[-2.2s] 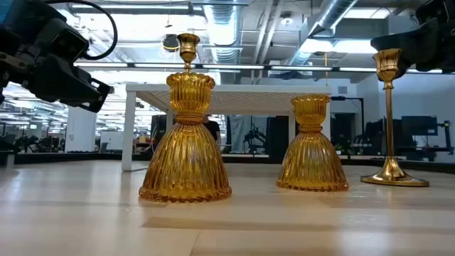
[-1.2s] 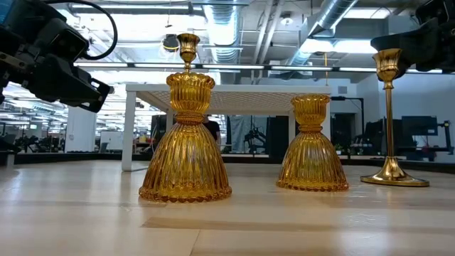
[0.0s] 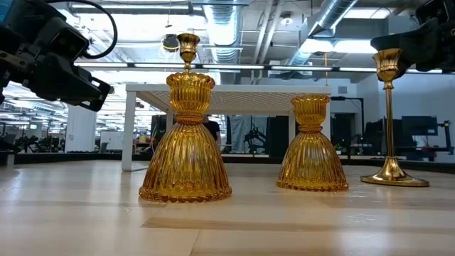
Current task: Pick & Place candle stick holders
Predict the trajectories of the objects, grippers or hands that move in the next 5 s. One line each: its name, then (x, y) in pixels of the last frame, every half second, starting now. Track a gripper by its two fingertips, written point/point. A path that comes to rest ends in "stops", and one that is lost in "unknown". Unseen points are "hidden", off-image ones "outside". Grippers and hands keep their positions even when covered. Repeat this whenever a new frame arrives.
robot's left gripper: (104, 104)/(104, 104) (105, 102)/(105, 102) (106, 101)/(105, 101) (106, 100)/(106, 100) (107, 99)/(106, 99) (108, 94)/(108, 94) (18, 56)/(16, 56) (19, 49)/(13, 48) (48, 50)/(10, 41) outside outside

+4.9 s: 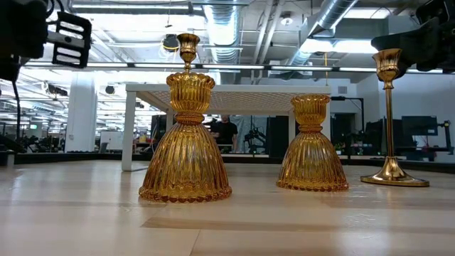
slender brass candlestick: hidden hidden hidden (3, 100) (45, 67) (93, 38) (135, 21) (167, 13) (211, 35) (233, 44) (232, 50)
robot's left gripper: outside outside outside (18, 26)/(8, 24) (104, 16)/(102, 14) outside outside outside (223, 25)/(223, 25) (243, 50)/(243, 50) (240, 59)/(241, 59)

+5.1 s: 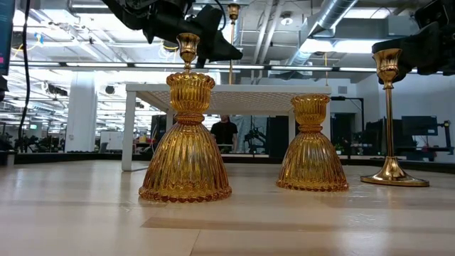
robot's left gripper: (241, 59)/(241, 59) (240, 61)/(241, 60) (239, 64)/(240, 62) (235, 53)/(238, 49) (212, 33)/(214, 27) outside outside (91, 14)/(90, 14) (85, 34)/(84, 34) (106, 15)/(105, 15) (113, 18)/(112, 18)

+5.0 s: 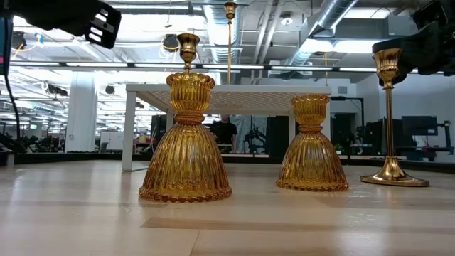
ribbed amber glass candle holder: (186, 137) (186, 137) (186, 137) (186, 137) (186, 137) (186, 137) (187, 137) (185, 134) (167, 112) (120, 35) (135, 13)
robot's left gripper: (113, 18)/(112, 18) (125, 17)/(125, 17) (131, 45)/(130, 45) (138, 93)/(128, 90) (166, 113)/(143, 109) (203, 122)/(176, 118) (233, 121)/(213, 114) (231, 120)/(216, 114) (217, 107)/(204, 97) (157, 19)/(144, 3) outside

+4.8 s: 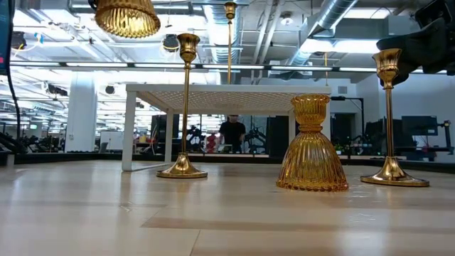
ribbed amber glass candle holder: (127, 7) (146, 21) (177, 41) (202, 62) (203, 73) (205, 77) stops
robot's left gripper: outside (160, 15)/(163, 10) (186, 44)/(190, 40) (210, 60)/(215, 56) (211, 72)/(216, 68) (212, 77)/(218, 74) (211, 78)/(218, 74) (210, 72)/(218, 68) (195, 37)/(200, 30) (183, 5)/outside (167, 14)/outside

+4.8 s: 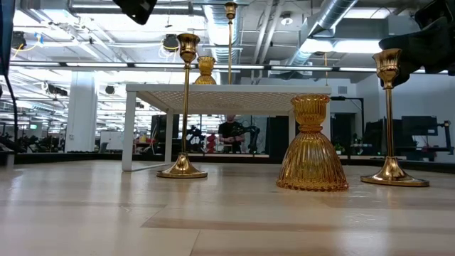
slender brass candlestick: (185, 106) (185, 106) (185, 106) (185, 106) (185, 105) (177, 85) (165, 41) (164, 23) (169, 31) (174, 36) (172, 39)
robot's left gripper: outside (180, 57)/(165, 42) (185, 71)/(182, 62) (200, 79)/(203, 73) (203, 83)/(205, 77) (204, 70)/(205, 67) outside outside (176, 6)/(177, 4) (181, 22)/(183, 20) (180, 25)/(182, 22)

